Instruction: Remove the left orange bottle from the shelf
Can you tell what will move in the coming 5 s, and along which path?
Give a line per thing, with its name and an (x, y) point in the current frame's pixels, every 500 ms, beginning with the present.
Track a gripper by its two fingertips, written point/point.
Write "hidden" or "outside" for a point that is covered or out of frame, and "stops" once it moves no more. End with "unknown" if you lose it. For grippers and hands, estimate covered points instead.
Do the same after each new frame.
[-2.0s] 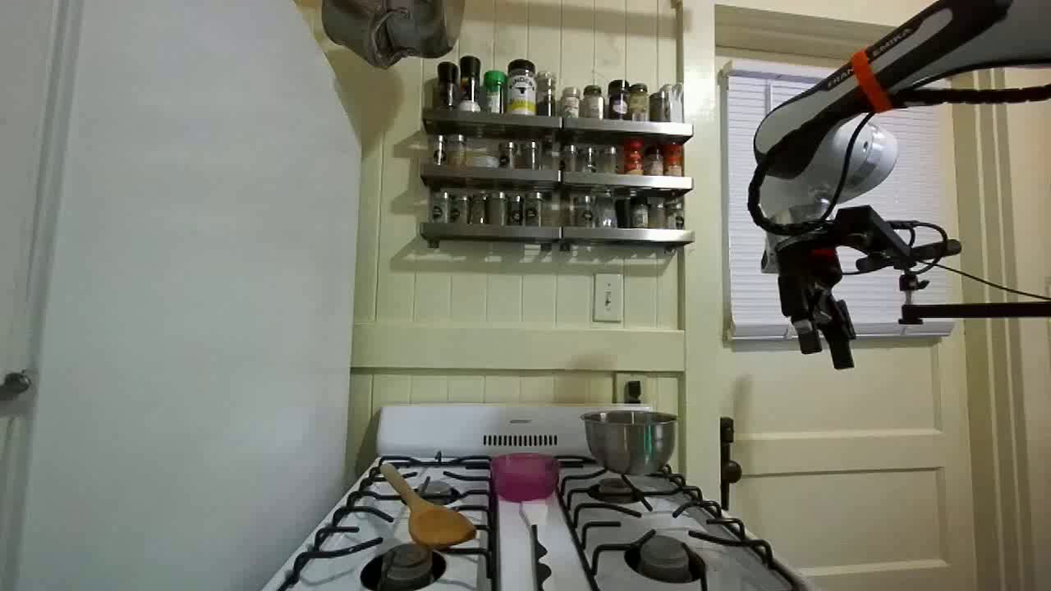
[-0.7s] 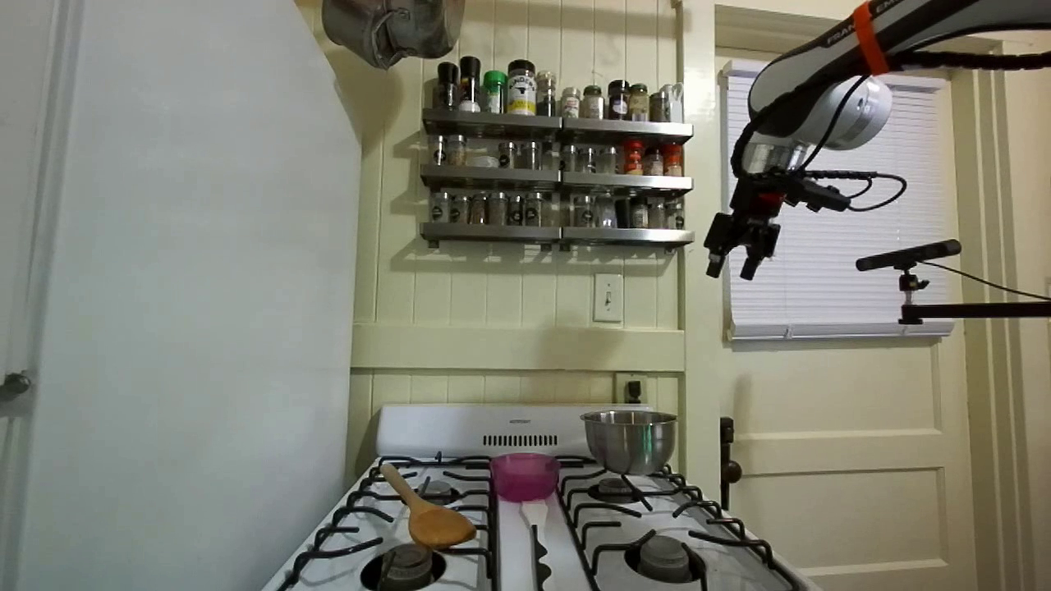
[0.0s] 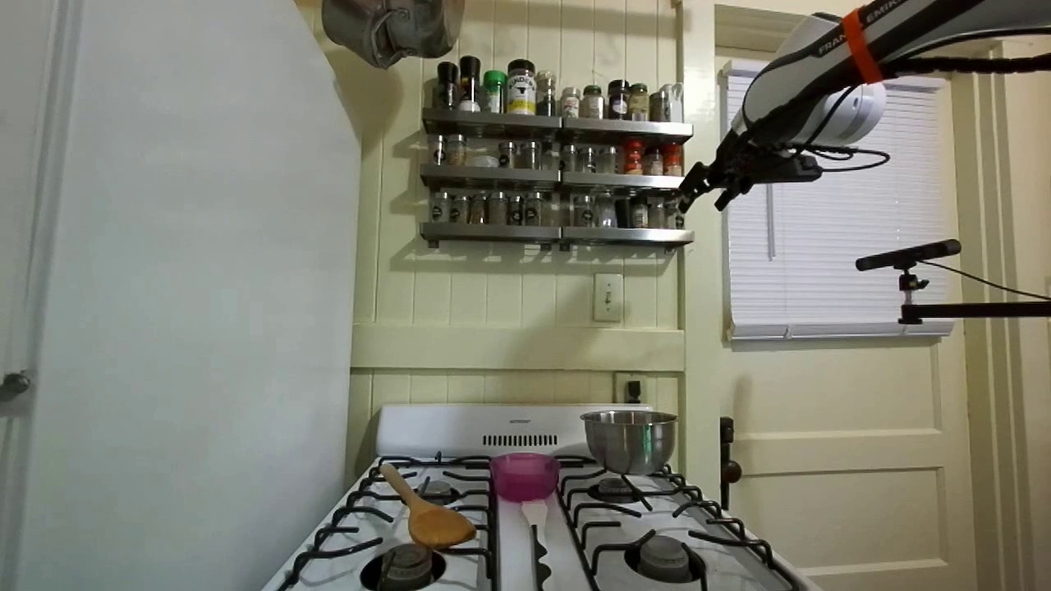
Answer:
gripper: (716, 208)/(683, 211) (705, 155)/(668, 157) (697, 128)/(661, 130) (682, 141)/(648, 143) (683, 139)/(649, 141) (681, 143)/(647, 142) (662, 151)/(645, 149) (666, 150)/(647, 149) (659, 154)/(641, 153) stops

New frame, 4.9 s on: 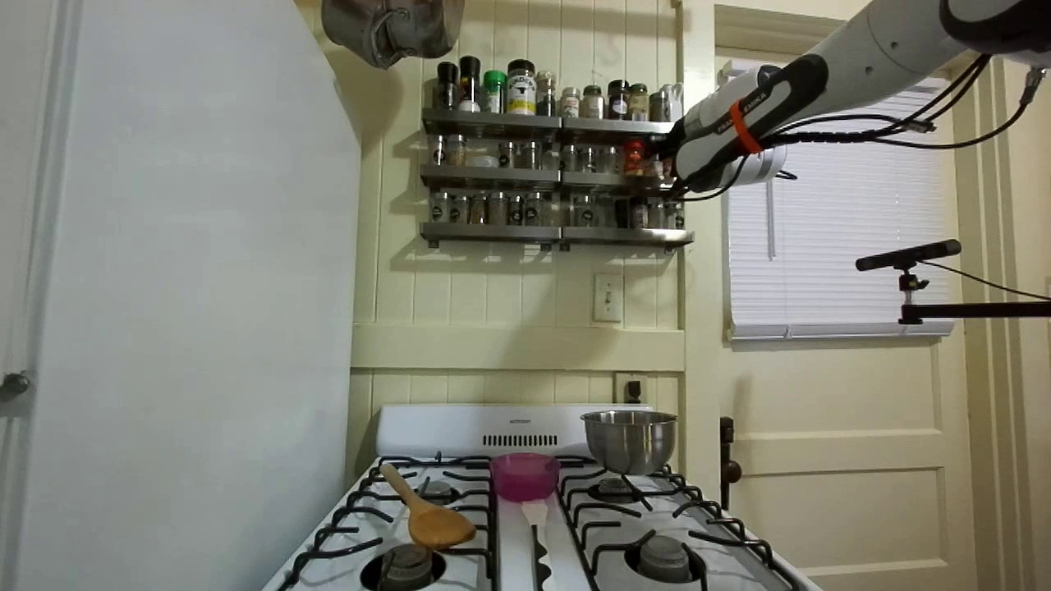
gripper: (658, 158)/(644, 156) (646, 160)/(637, 159) (634, 160)/(634, 160) (646, 158)/(627, 156) (649, 157)/(620, 155) (637, 162)/(616, 161) (634, 162)/(620, 161) (641, 158)/(627, 156) (649, 153)/(634, 151) (651, 155)/(629, 153) (674, 168)/(642, 168)

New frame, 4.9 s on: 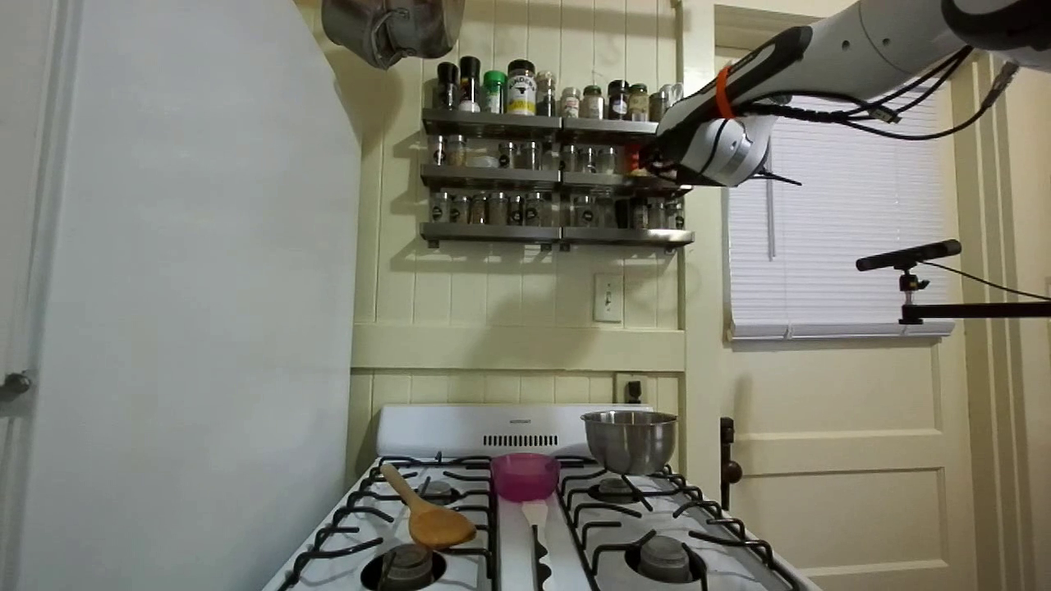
gripper: (673, 167)/(641, 166) (666, 167)/(634, 166) (652, 154)/(618, 152) (647, 152)/(622, 151) (655, 160)/(636, 160) (658, 170)/(637, 171) (657, 172)/(626, 172) (652, 175)/(623, 175) (650, 176)/(622, 175) (644, 180)/(618, 179) (640, 182)/(617, 180)

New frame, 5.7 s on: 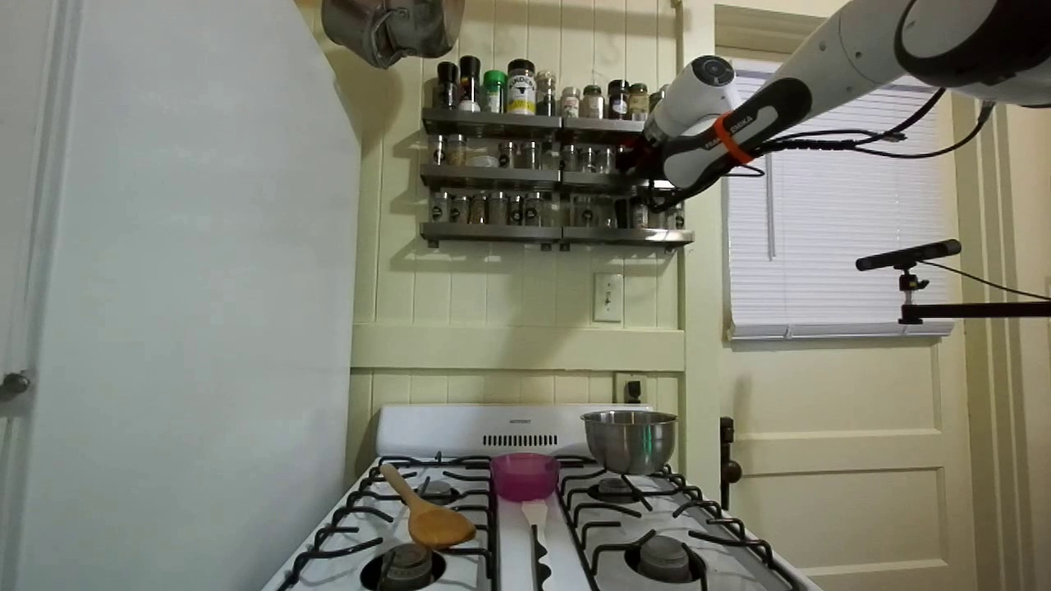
orange spice bottle with red cap: (634, 161) (634, 159) (634, 157) (635, 156) (635, 156) (634, 155) (634, 154) (634, 154) (635, 153) (644, 146) (653, 122)
gripper: (637, 177)/(620, 175) (639, 174)/(622, 176) (641, 171)/(624, 176) (642, 170)/(626, 176) (644, 168)/(630, 175) (646, 166)/(632, 175) (647, 164)/(634, 174) (647, 164)/(635, 175) (645, 162)/(635, 174) (650, 156)/(640, 169) (663, 126)/(651, 139)

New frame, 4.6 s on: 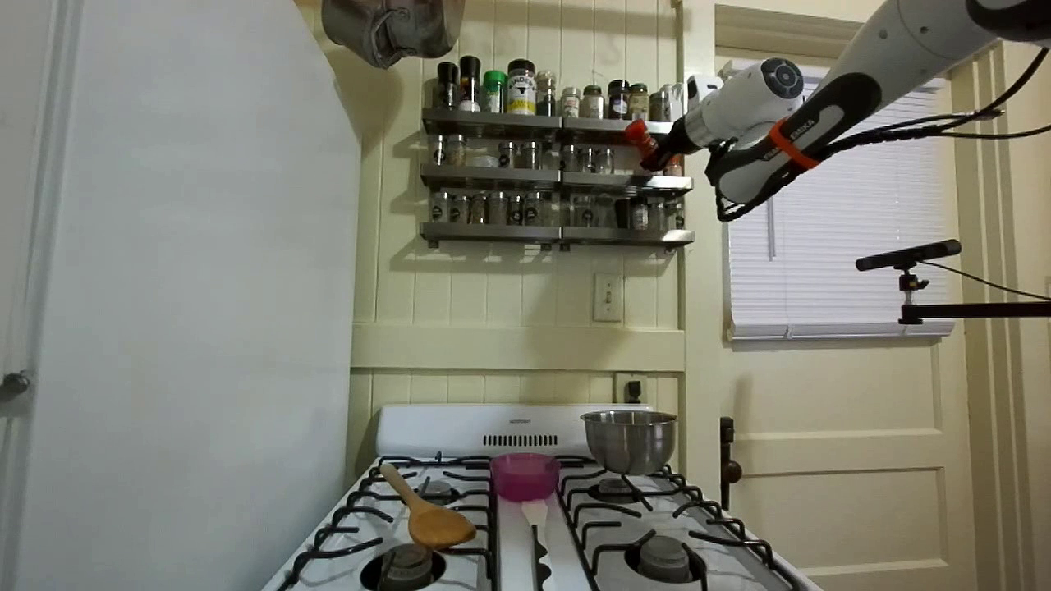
orange spice bottle with red cap: (647, 144) (655, 117) (639, 99) (629, 94) (617, 96) (597, 111) (593, 134) (599, 164) (588, 189) (560, 246) (555, 320)
gripper: (653, 153)/(643, 166) (660, 125)/(648, 137) (640, 117)/(625, 122) (629, 125)/(615, 121) (609, 116)/(600, 103) (582, 138)/(577, 119) (579, 160)/(576, 139) (599, 189)/(592, 172) (590, 205)/(582, 187) (555, 274)/(548, 254) (554, 353)/(547, 337)

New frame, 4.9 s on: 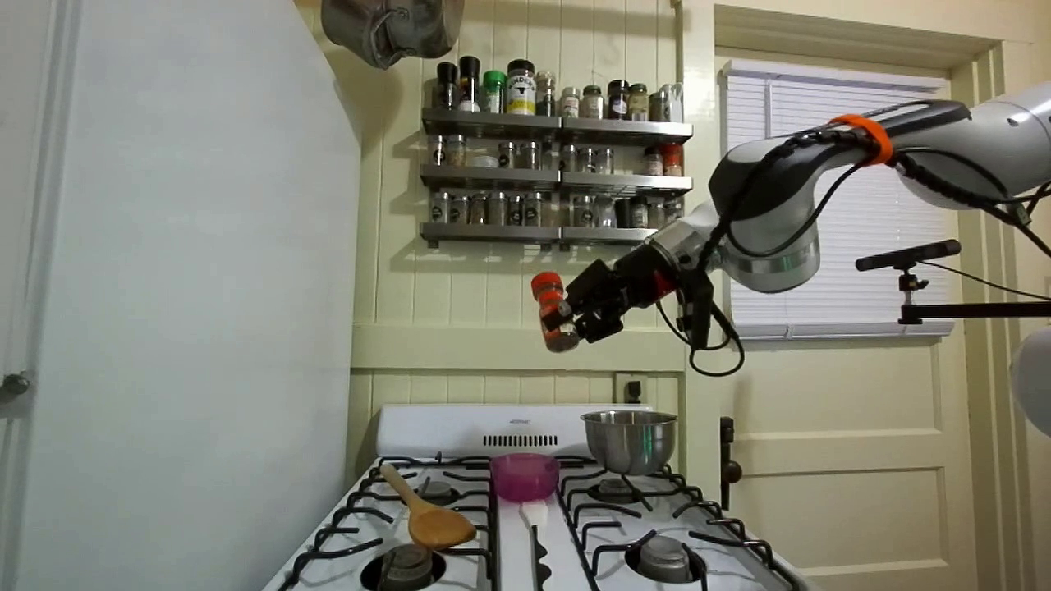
orange spice bottle with red cap: (555, 312) (557, 375) (549, 398) (542, 420) (538, 467) (537, 494) stops
gripper: (553, 342)/(546, 326) (558, 409)/(553, 400) (554, 416)/(551, 409) (542, 450)/(543, 451) (536, 494)/(538, 503) (531, 522)/(534, 534) stops

